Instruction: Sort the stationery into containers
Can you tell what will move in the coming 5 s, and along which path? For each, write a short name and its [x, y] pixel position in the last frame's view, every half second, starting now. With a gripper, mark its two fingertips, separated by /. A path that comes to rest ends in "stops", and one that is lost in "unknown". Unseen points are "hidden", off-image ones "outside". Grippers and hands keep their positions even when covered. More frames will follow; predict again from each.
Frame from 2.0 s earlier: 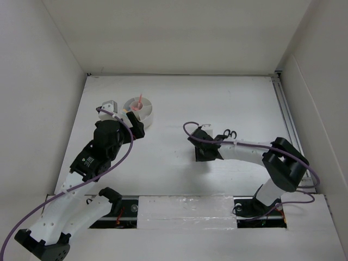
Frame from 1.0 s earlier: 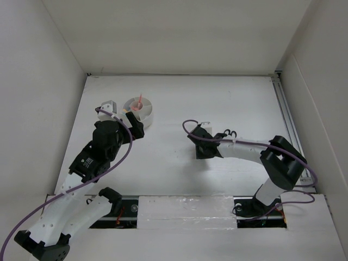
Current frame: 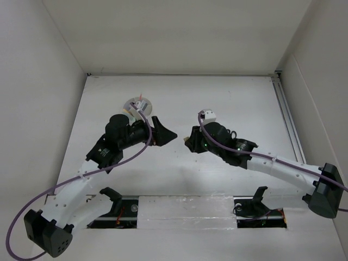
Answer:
small tan eraser: [187, 139] [177, 130] [176, 129] [171, 134] [169, 136] [169, 133] hidden hidden hidden [166, 126] hidden
robot's left gripper: [163, 132]/[177, 134] [165, 133]/[177, 132] [165, 132]/[176, 131] [164, 130]/[174, 128] [160, 126]/[171, 123] [162, 127]/[170, 124] [165, 128]/[170, 126] [167, 127]/[170, 126] [170, 128]/[171, 128] [167, 120]/[168, 119] [147, 87]/[149, 86]
robot's right gripper: [186, 142]/[190, 142] [176, 134]/[180, 133] [172, 133]/[176, 132] [172, 134]/[176, 133] [168, 140]/[171, 138] [167, 137]/[171, 135] [165, 133]/[169, 131] [166, 132]/[170, 131] [167, 133]/[172, 132] [162, 132]/[175, 128] [176, 138]/[190, 134]

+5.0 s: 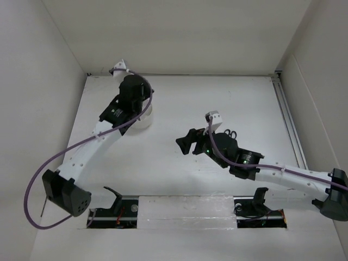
robot's left gripper: [146, 84]/[148, 83] [148, 85]/[150, 84] [149, 86]/[150, 86] [148, 90]/[150, 89] [145, 94]/[146, 94] [142, 94]/[144, 94] [140, 96]/[142, 96] [138, 97]/[143, 96] [138, 84]/[157, 81] [135, 69]/[158, 63] [136, 77]/[160, 72]
robot's right gripper: [177, 139]/[191, 135] [187, 140]/[201, 135] [190, 144]/[203, 139] [193, 146]/[205, 140] [195, 147]/[208, 141] [196, 147]/[209, 142] [197, 147]/[209, 141] [197, 147]/[209, 141] [192, 146]/[209, 144] [224, 118]/[241, 126] [238, 124]/[251, 132]

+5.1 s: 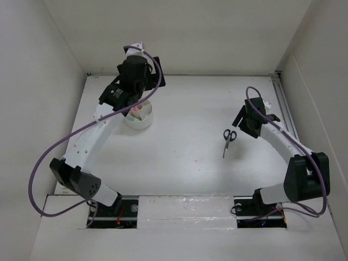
black-handled scissors: [228, 141] [228, 141] [229, 141] [228, 137] [220, 129] [205, 115] [196, 107] [183, 107] [174, 104] [159, 95] [144, 90]
robot's left gripper: [138, 80]/[161, 76] [136, 78]/[159, 73] [136, 78]/[159, 73] [136, 78]/[159, 73] [153, 84]/[174, 84] [180, 97]/[194, 104] [186, 100]/[196, 108] [186, 99]/[195, 105] [189, 101]/[191, 101] [160, 80]/[162, 80] [136, 75]/[137, 75]
robot's right gripper: [237, 126]/[250, 133] [237, 135]/[249, 141] [236, 136]/[247, 141] [241, 135]/[243, 136] [234, 131]/[234, 131] [216, 103]/[216, 103] [208, 98]/[209, 98] [194, 96]/[195, 96] [190, 97]/[199, 96] [213, 105]/[232, 105] [208, 121]/[225, 119]

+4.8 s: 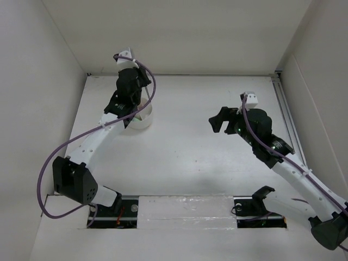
black-handled scissors: [146, 88] [141, 93] [143, 97] [145, 101] [146, 103] [148, 106] [147, 108] [147, 109] [147, 109] [147, 106] [147, 105]
robot's left gripper: [141, 69]/[143, 69] [135, 73]/[137, 73] [140, 74]/[142, 74] [142, 83]/[144, 82] [142, 85]/[144, 85] [144, 89]/[146, 89] [144, 92]/[146, 92] [143, 93]/[145, 94] [142, 94]/[145, 94] [142, 91]/[151, 91] [133, 79]/[153, 79]
robot's right gripper: [210, 119]/[227, 117] [203, 126]/[220, 123] [201, 131]/[217, 127] [202, 132]/[218, 128] [202, 134]/[218, 129] [202, 134]/[218, 129] [203, 134]/[218, 129] [203, 134]/[219, 129] stops

